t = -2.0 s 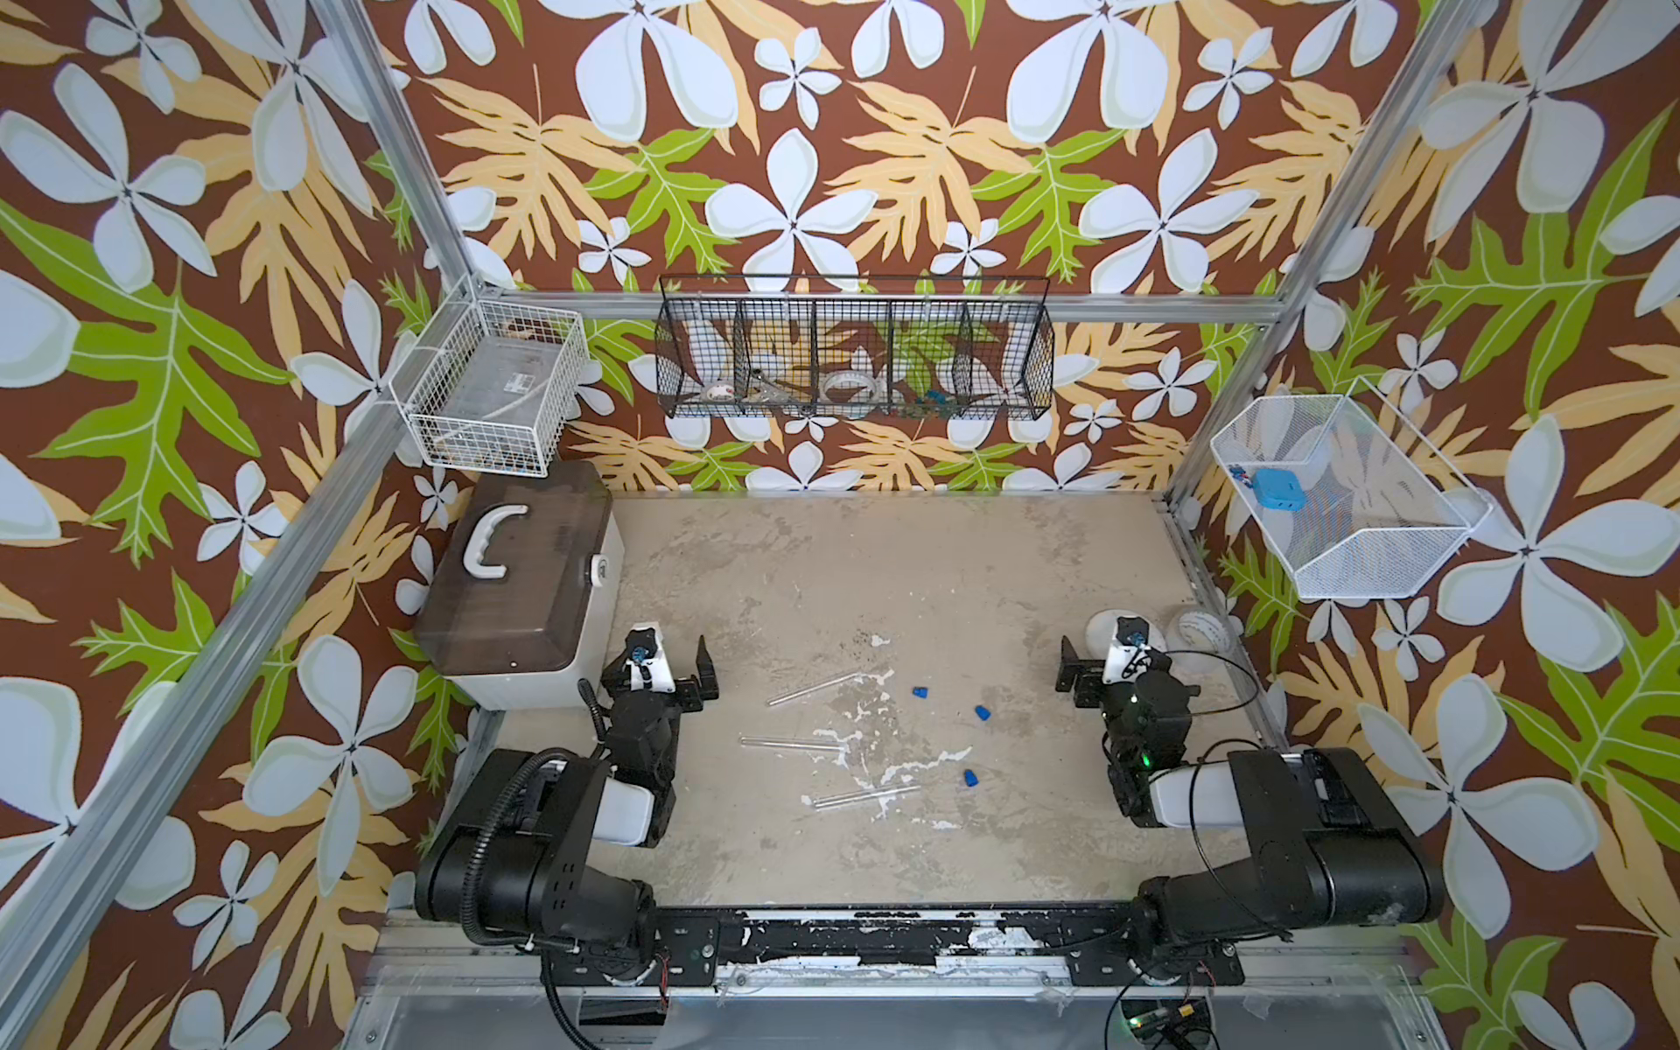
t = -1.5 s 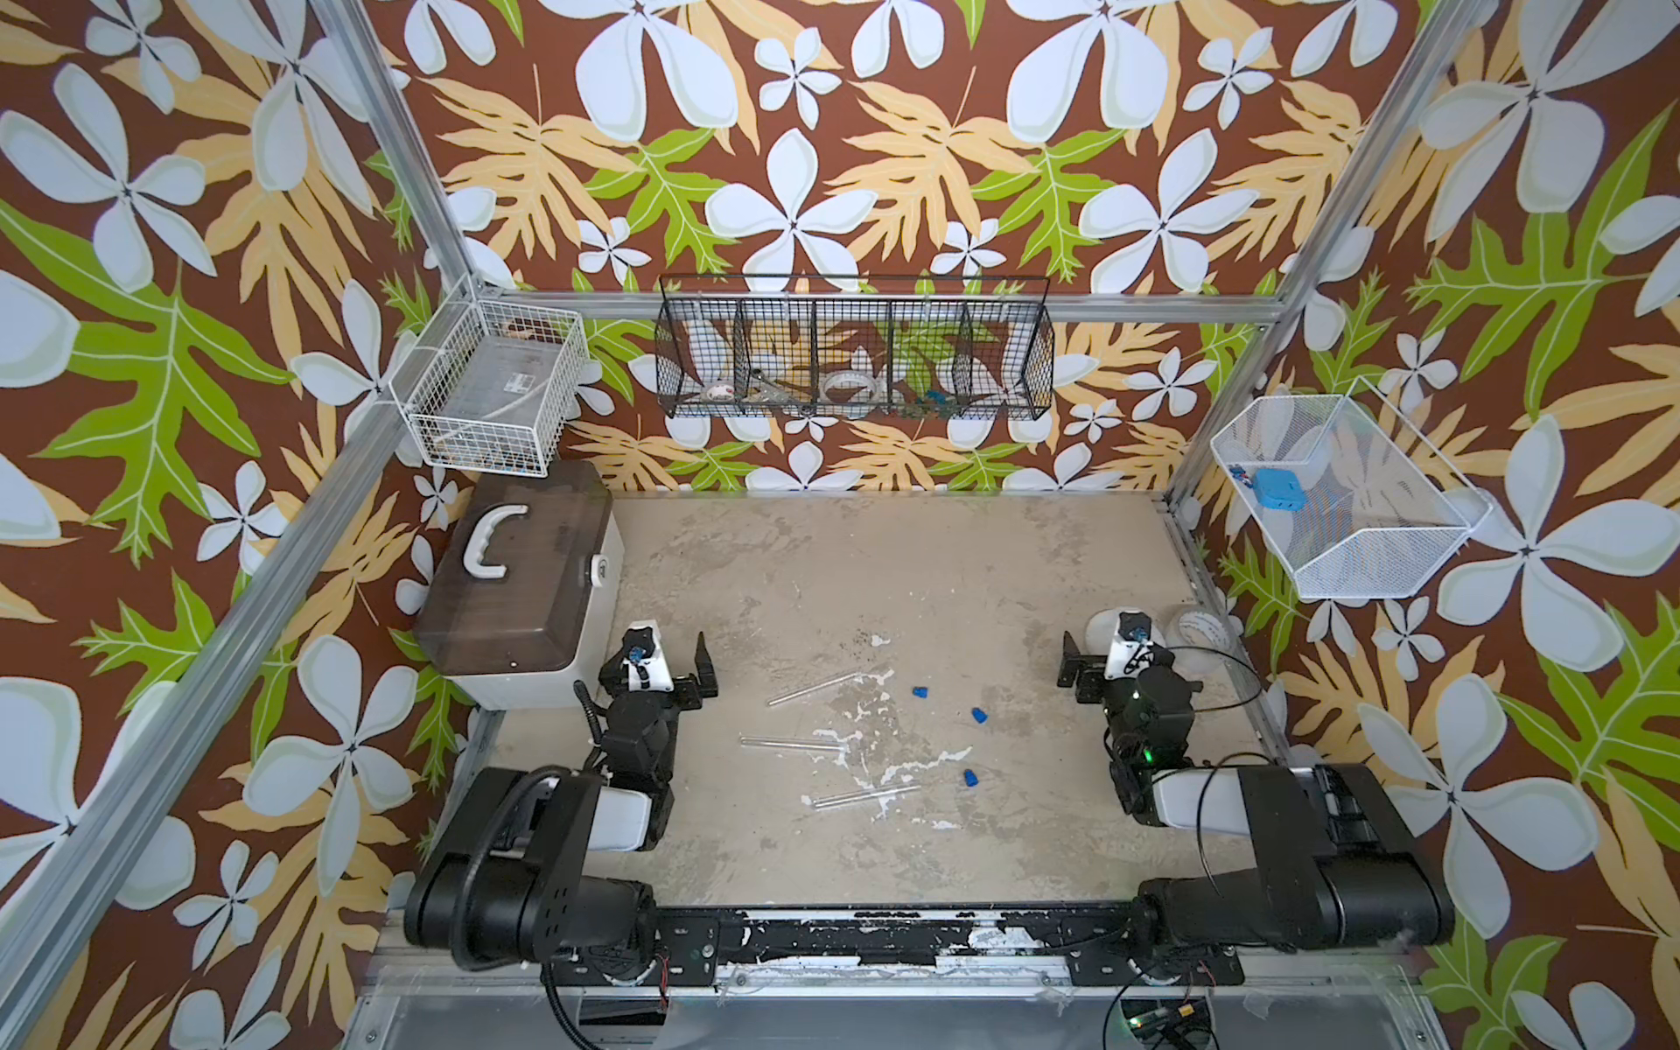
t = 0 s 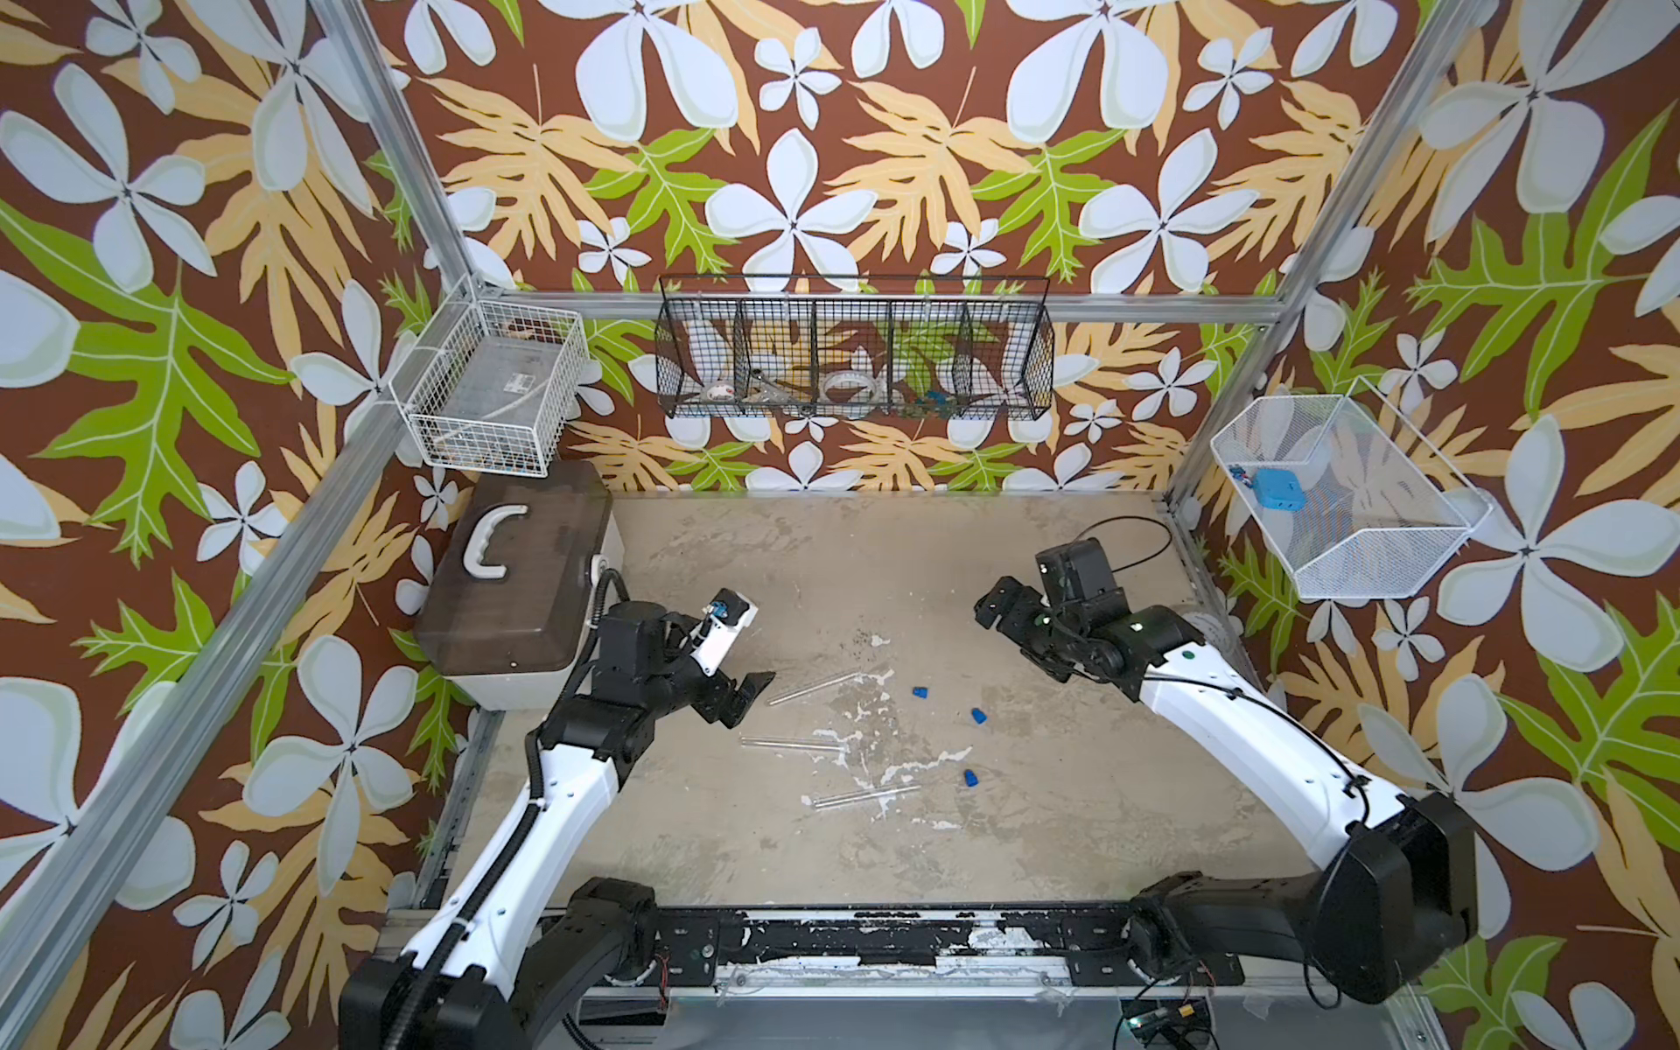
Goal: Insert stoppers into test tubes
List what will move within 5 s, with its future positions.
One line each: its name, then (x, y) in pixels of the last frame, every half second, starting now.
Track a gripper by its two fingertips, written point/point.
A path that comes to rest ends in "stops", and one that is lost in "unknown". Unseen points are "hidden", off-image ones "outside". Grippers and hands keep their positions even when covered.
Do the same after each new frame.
clear test tube: (814, 688) (814, 688) (814, 688) (814, 688) (814, 688) (817, 678) (826, 655) stops
robot's left gripper: (728, 632)/(774, 675) (774, 648)/(811, 684) (792, 681)/(819, 708) (795, 687)/(810, 703) (799, 697)/(807, 705) (801, 697)/(808, 704) (803, 660)/(809, 670) (817, 652)/(821, 665) (818, 657)/(822, 670) (818, 659)/(822, 672) (810, 640)/(826, 695)
robot's right gripper: (980, 605)/(1030, 642) (983, 621)/(1037, 650) (993, 648)/(1047, 671) (994, 647)/(1048, 669) (993, 648)/(1046, 670) (978, 653)/(1027, 671) (937, 652)/(971, 664) (899, 638)/(918, 653) (855, 637)/(866, 647) (847, 648)/(852, 653) (850, 650)/(853, 652)

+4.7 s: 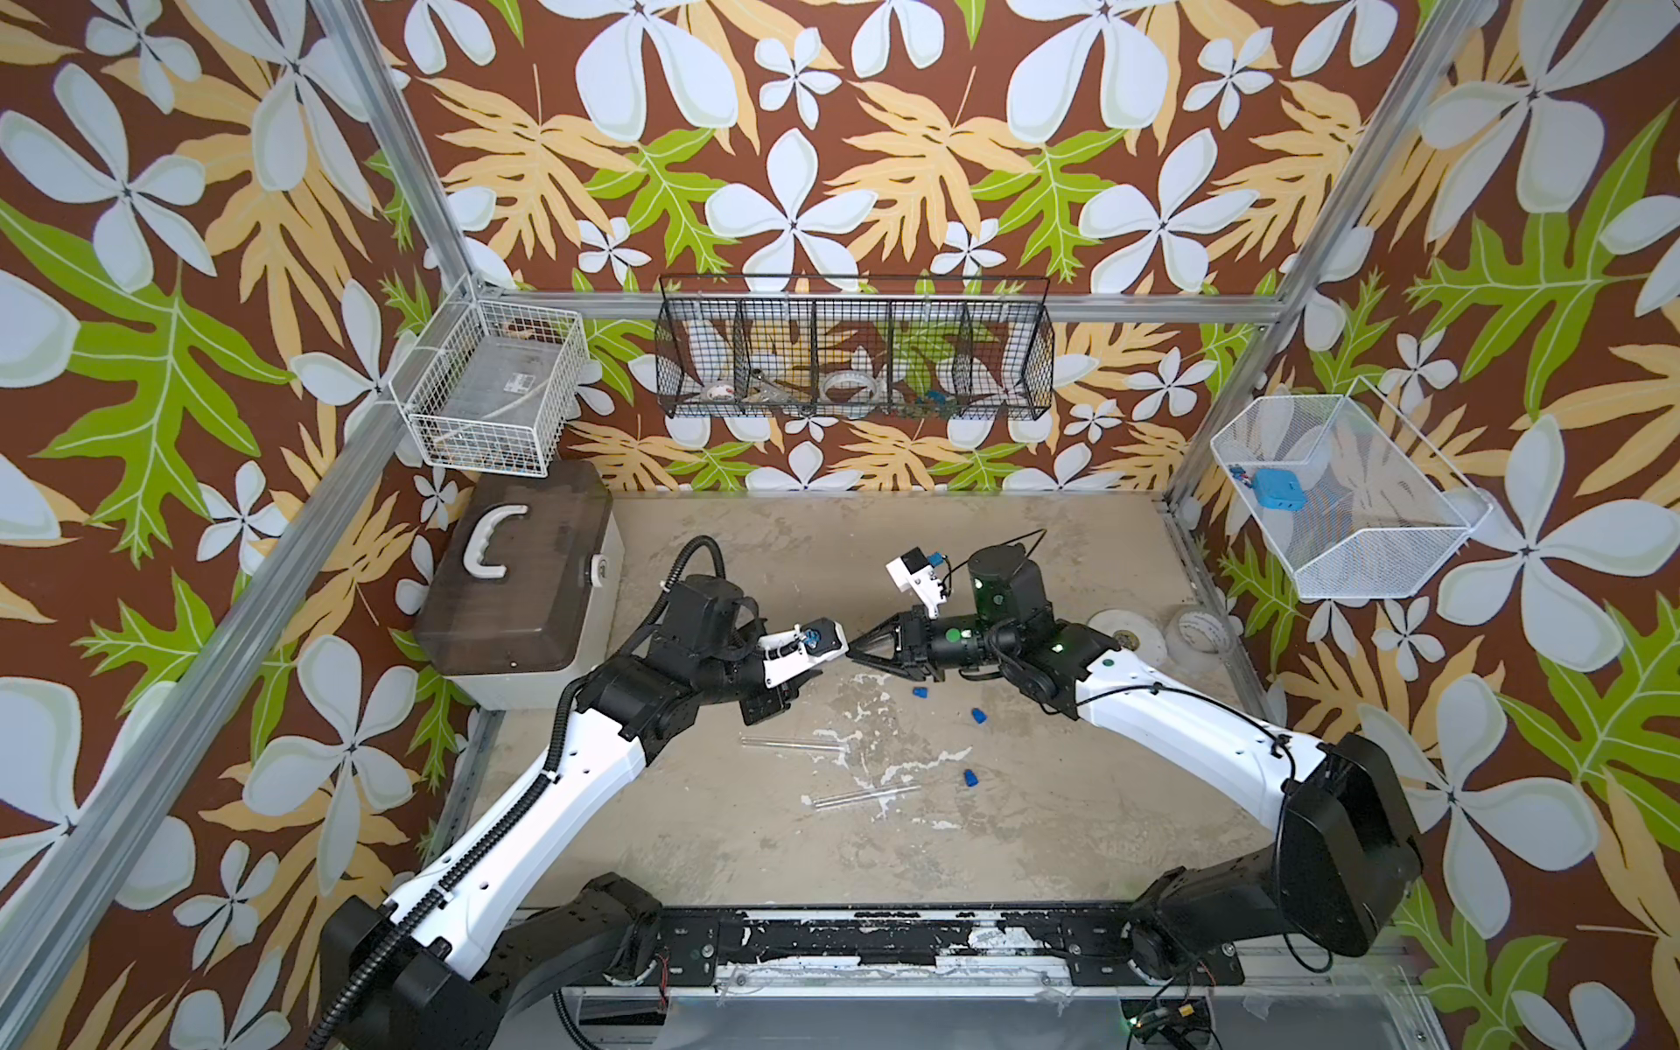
clear test tube: (837, 654) (831, 652) (835, 660) (820, 672) (801, 683) stops
robot's left gripper: (817, 660)/(821, 673) (790, 629)/(816, 693) (801, 650)/(815, 689) (809, 662)/(809, 707) (811, 677)/(810, 710) (812, 682)/(812, 710) (813, 679)/(813, 715) (814, 682)/(813, 725) (813, 686)/(813, 711) (813, 688)/(813, 699) (813, 689)/(814, 697)
robot's right gripper: (848, 651)/(851, 653) (862, 643)/(865, 645) (886, 641)/(888, 643) (862, 663)/(863, 664) (836, 668)/(836, 668) (829, 682)/(830, 682) (819, 689)/(820, 688) (841, 663)/(842, 663) (827, 665)/(827, 666) stops

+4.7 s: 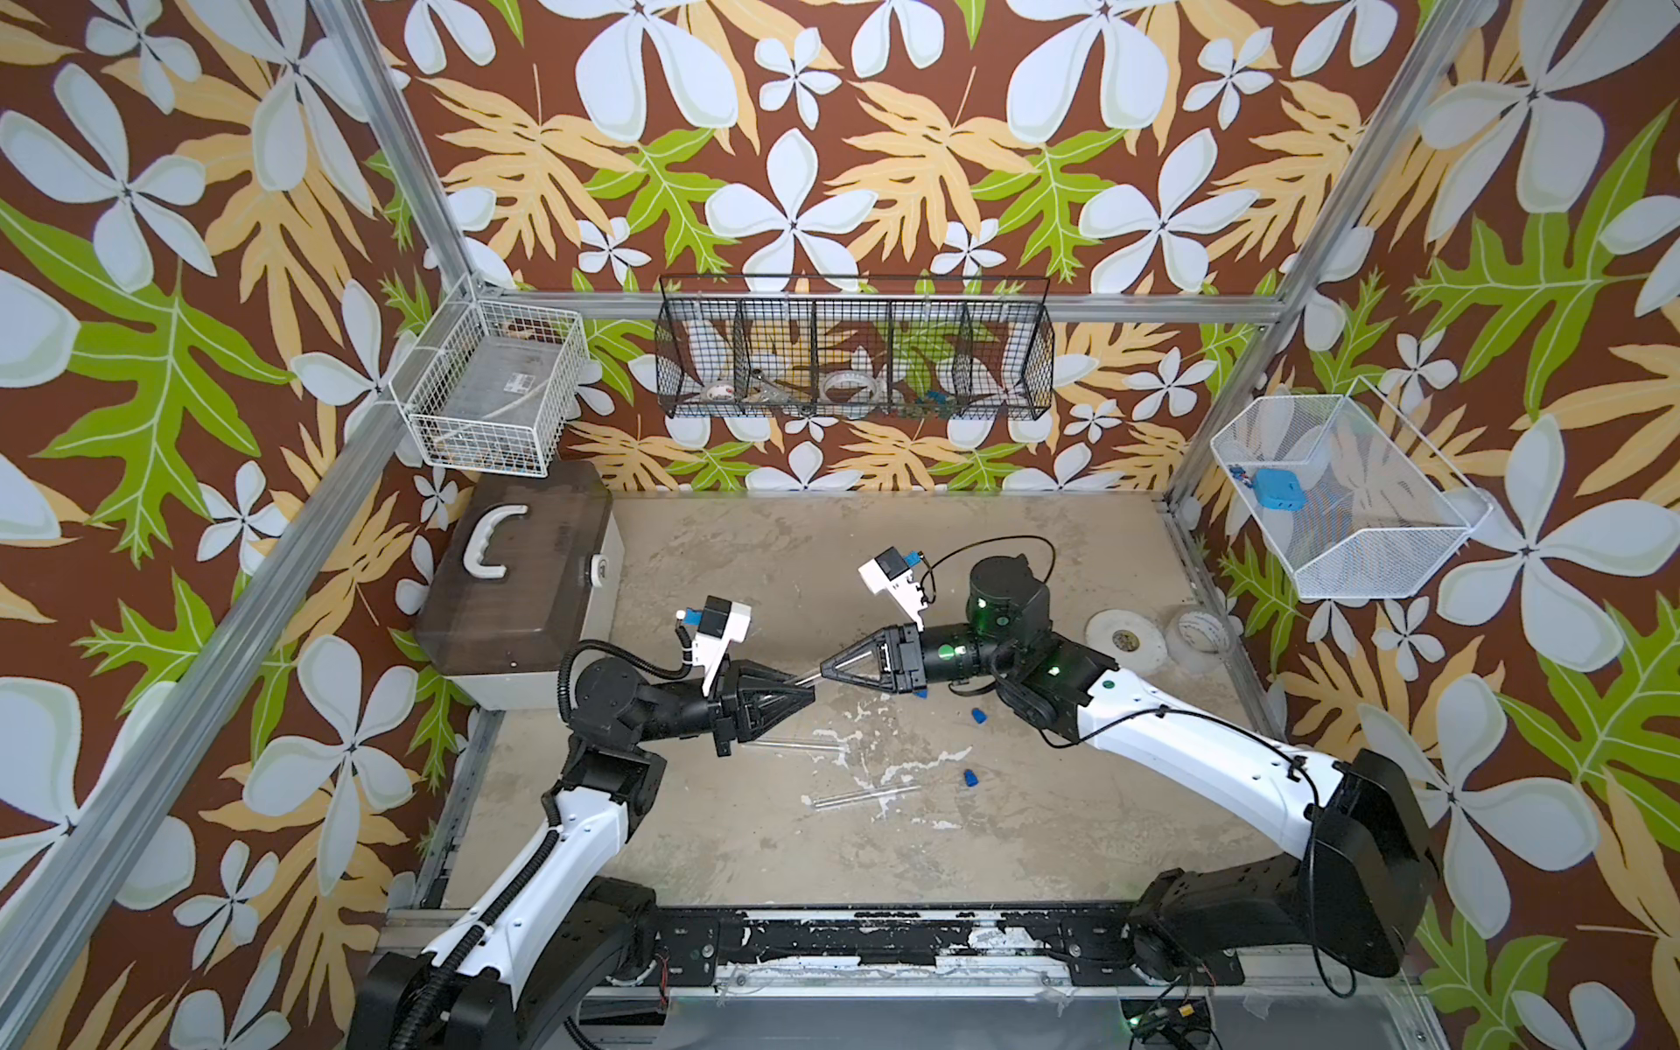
clear test tube: (790, 685) (801, 690) (812, 694) (816, 696) (816, 696) (816, 696) (816, 696) (816, 696) (816, 690) (825, 690) (833, 692)
robot's right gripper: (823, 669)/(824, 669) (861, 651)/(871, 650) (946, 657)/(1002, 641) (965, 701)/(998, 683) (975, 718)/(1001, 702) (974, 723)/(991, 712) (974, 725)/(987, 717) (977, 723)/(984, 719) (982, 681)/(986, 677) (958, 628)/(962, 623) (925, 665)/(926, 659)

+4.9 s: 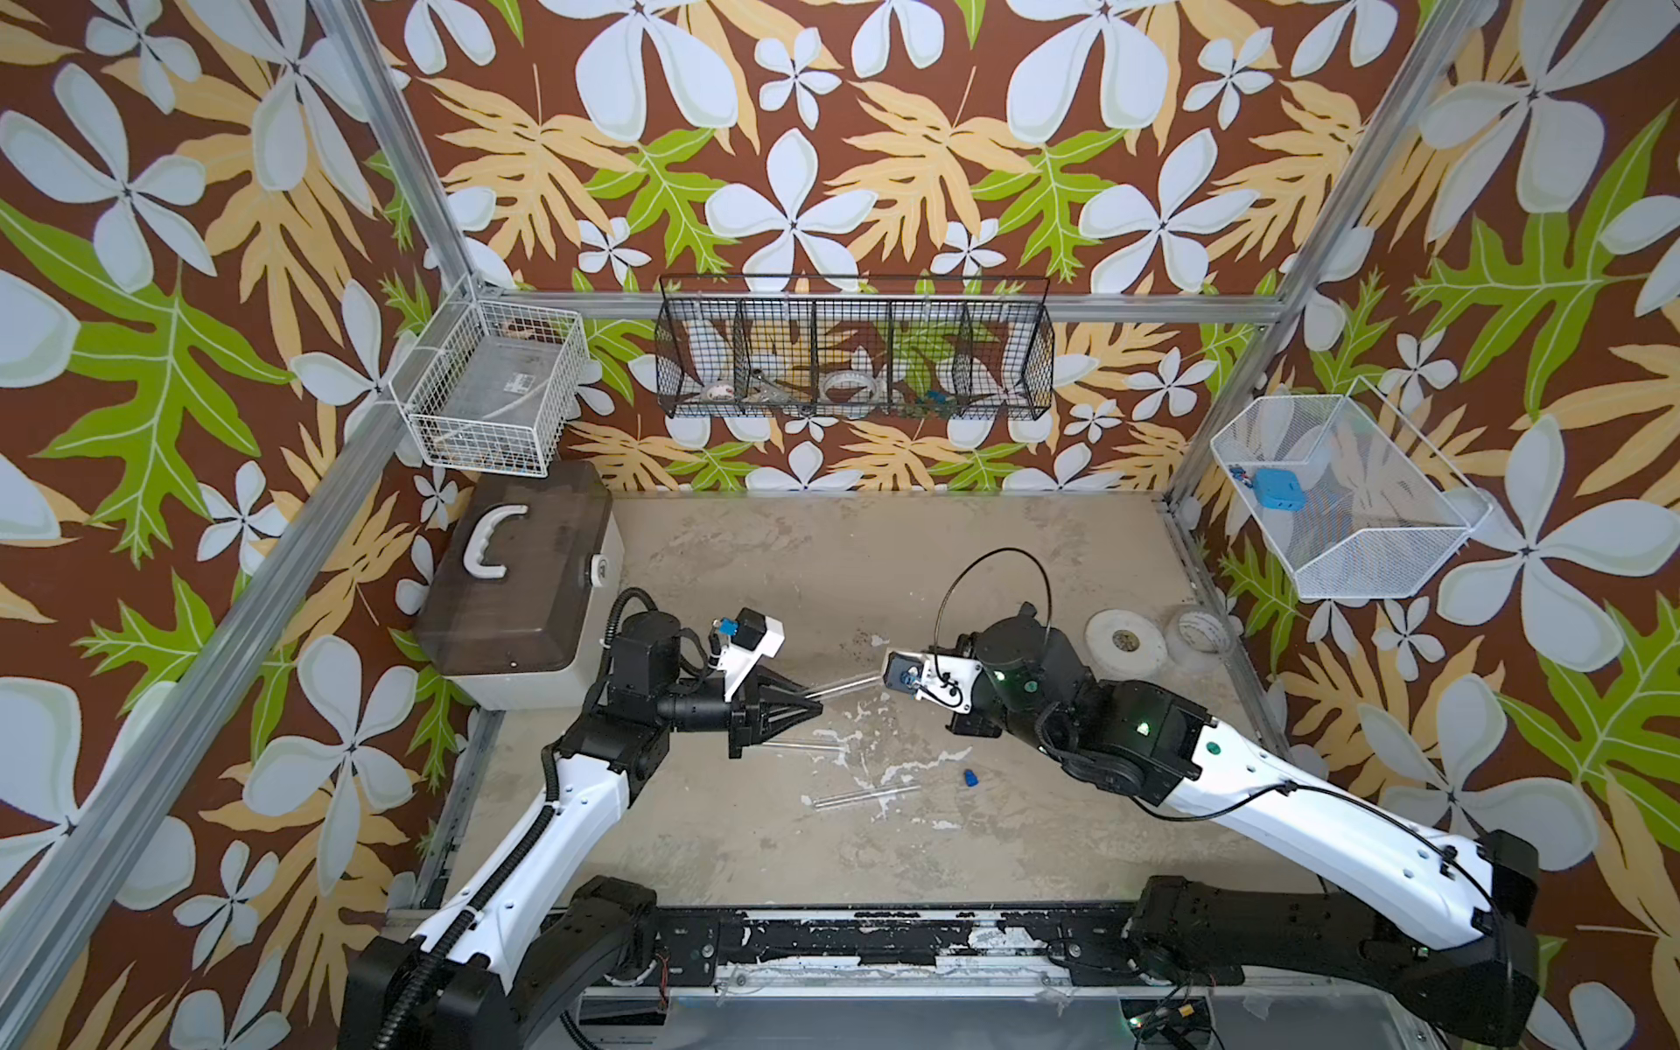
blue stopper: hidden (913, 685) (908, 692) (902, 697) (899, 703) (895, 711) hidden hidden (887, 682) stops
robot's left gripper: (818, 698)/(820, 706) (823, 703)/(825, 712) (825, 709)/(827, 718) (828, 713)/(829, 722) (829, 717)/(831, 726) (832, 725)/(834, 735) (833, 728)/(835, 737) (834, 727)/(835, 735) (822, 709)/(824, 718) (816, 698)/(818, 706) (816, 697)/(818, 705)
robot's right gripper: (932, 658)/(934, 652) (913, 682)/(914, 676) (908, 691)/(908, 685) (903, 700)/(903, 694) (900, 703)/(900, 697) (900, 713)/(899, 707) (898, 714)/(897, 708) (896, 712)/(896, 707) (900, 719)/(906, 674) (936, 650)/(951, 631) (906, 666)/(910, 659)

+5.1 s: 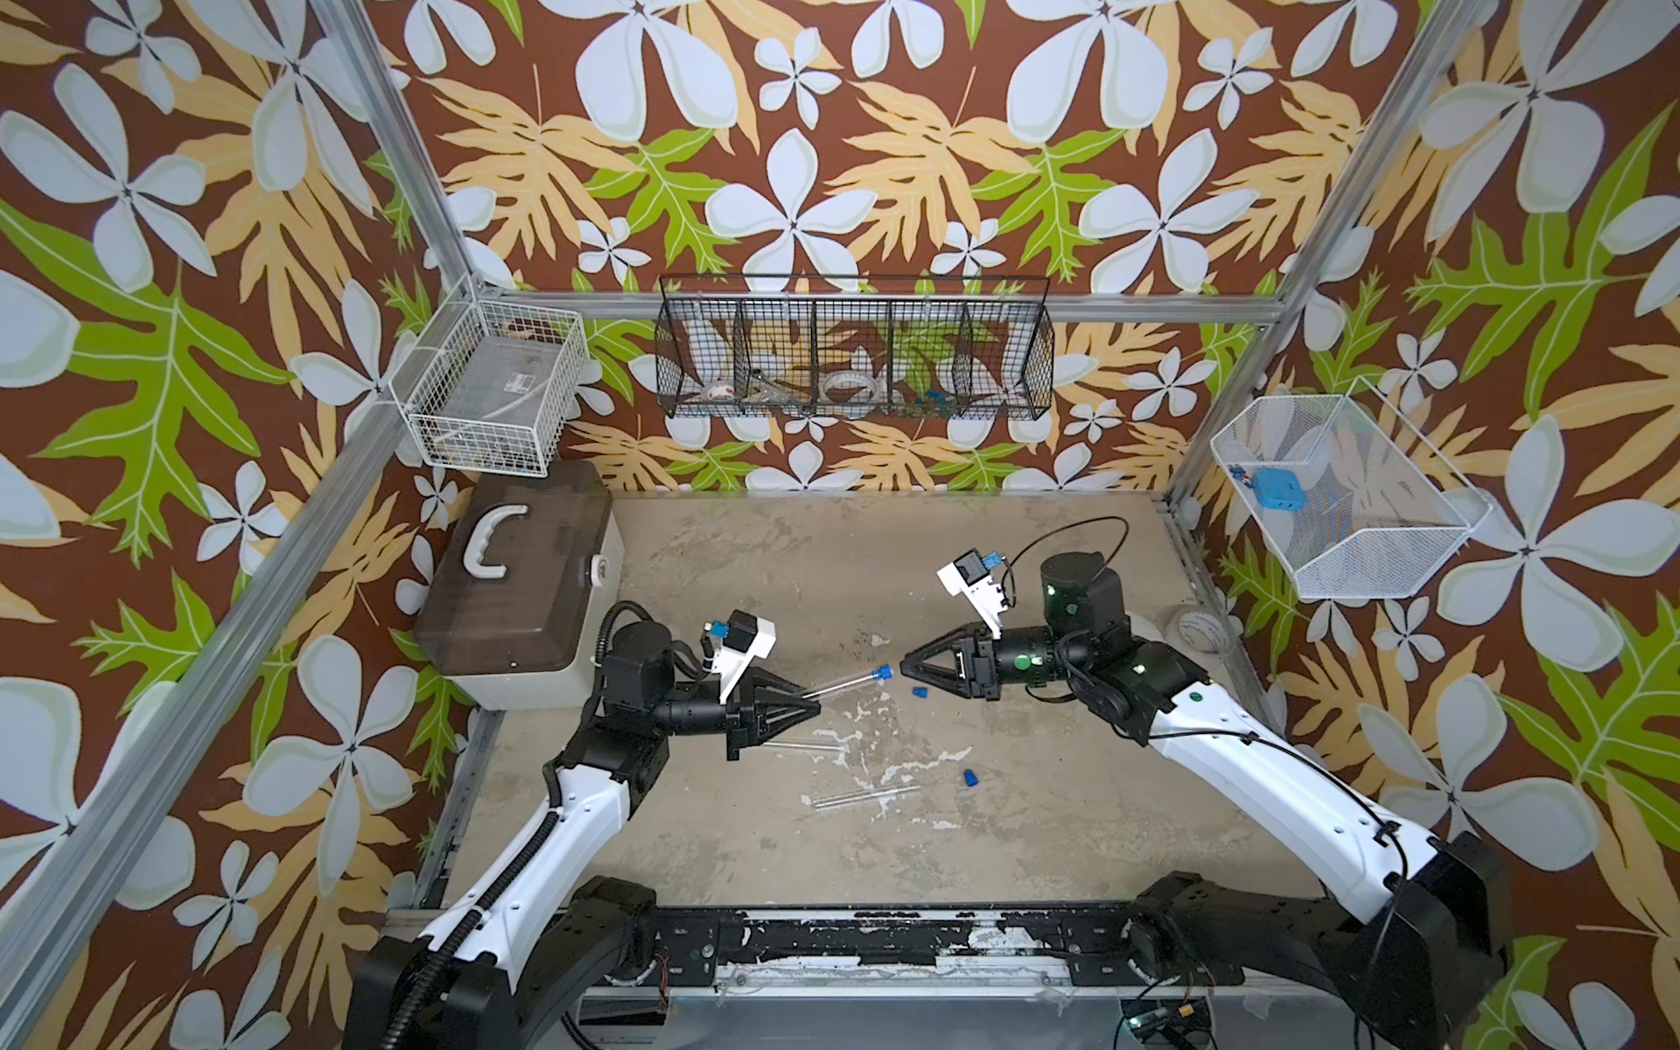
robot's right gripper: (902, 666)/(906, 661) (885, 676)/(889, 671) (884, 679)/(886, 675) (877, 679)/(878, 678) (876, 679)/(876, 679) (869, 665)/(869, 665) (864, 658)/(864, 658) (871, 658)/(872, 655) (912, 655)/(912, 650) (891, 682)/(892, 679) (886, 687)/(887, 685)

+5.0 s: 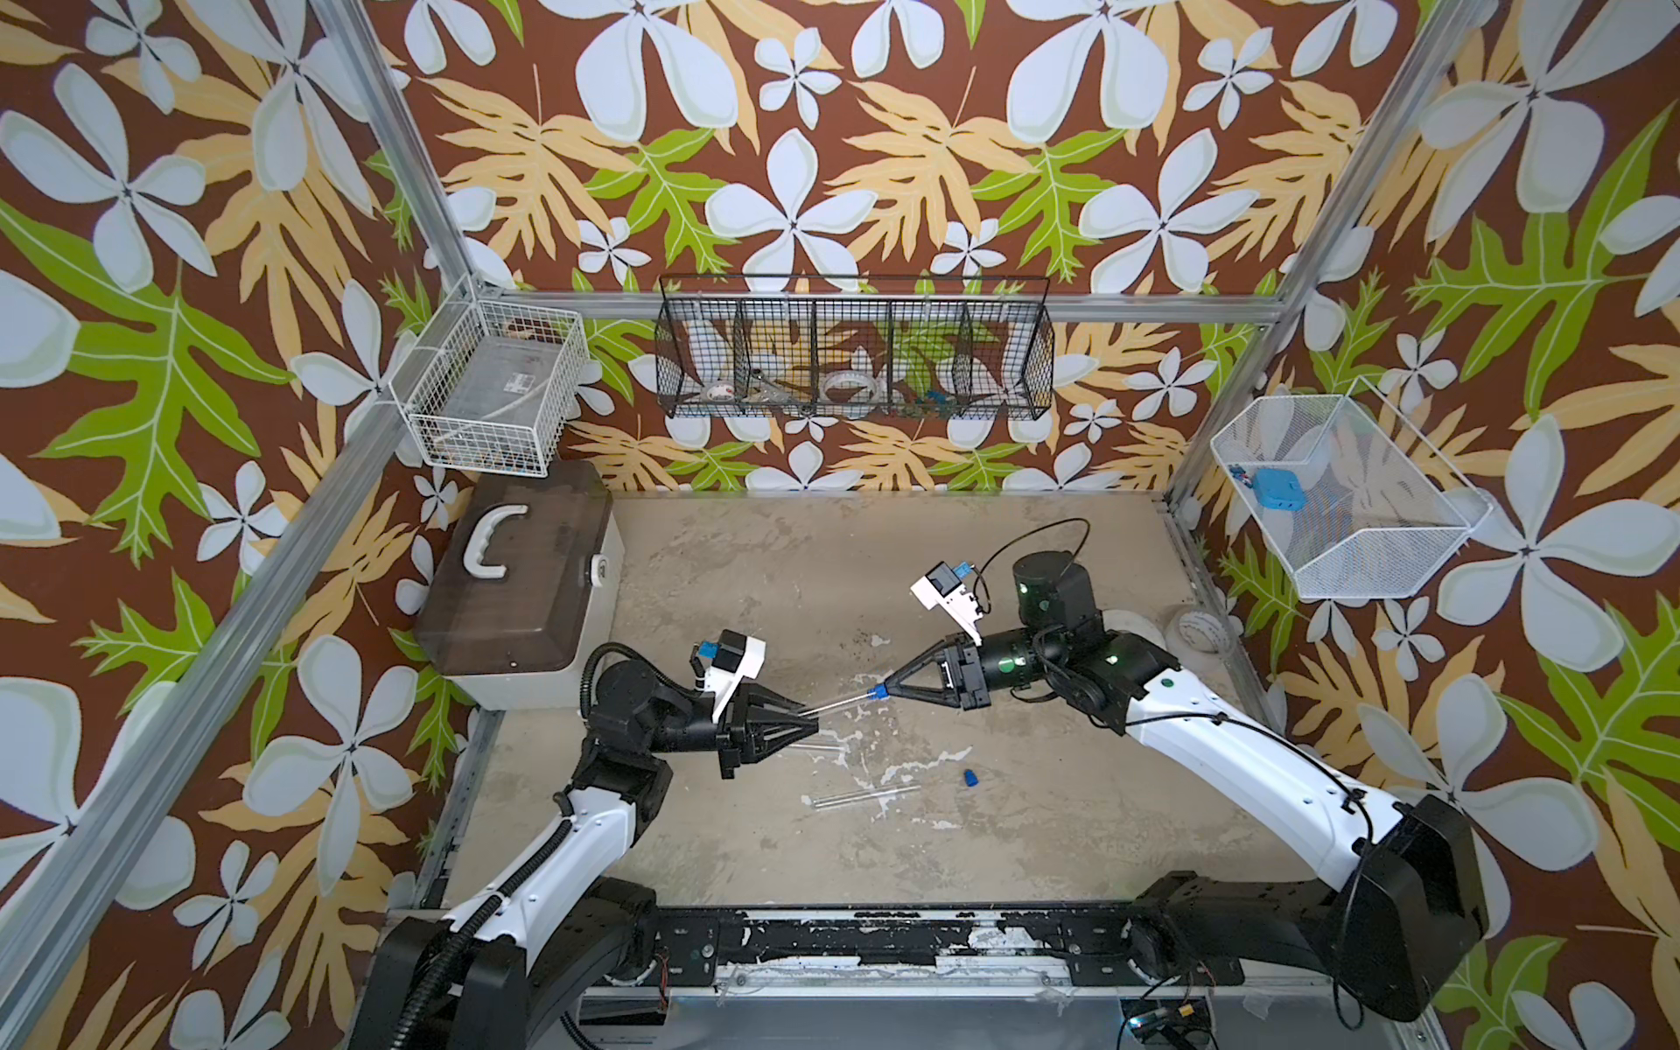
clear test tube: (832, 706) (828, 708) (831, 692) (826, 693) (822, 704) (823, 708) (818, 715) (830, 701) (897, 620) (967, 581) (984, 622)
robot's left gripper: (816, 715)/(816, 725) (816, 719)/(816, 728) (817, 695)/(818, 703) (812, 704)/(815, 713) (808, 715)/(811, 725) (808, 718)/(811, 727) (808, 721)/(811, 731) (800, 694)/(817, 755) (771, 653)/(806, 708) (729, 627)/(782, 669) (729, 626)/(781, 668)
robot's right gripper: (886, 687)/(887, 685) (880, 693)/(881, 692) (922, 650)/(927, 644) (909, 693)/(921, 651) (873, 720)/(872, 682) (861, 712)/(859, 687) (861, 706)/(860, 696) (870, 704)/(869, 696) (946, 637)/(949, 630) (995, 620)/(1000, 616) (986, 666)/(991, 663)

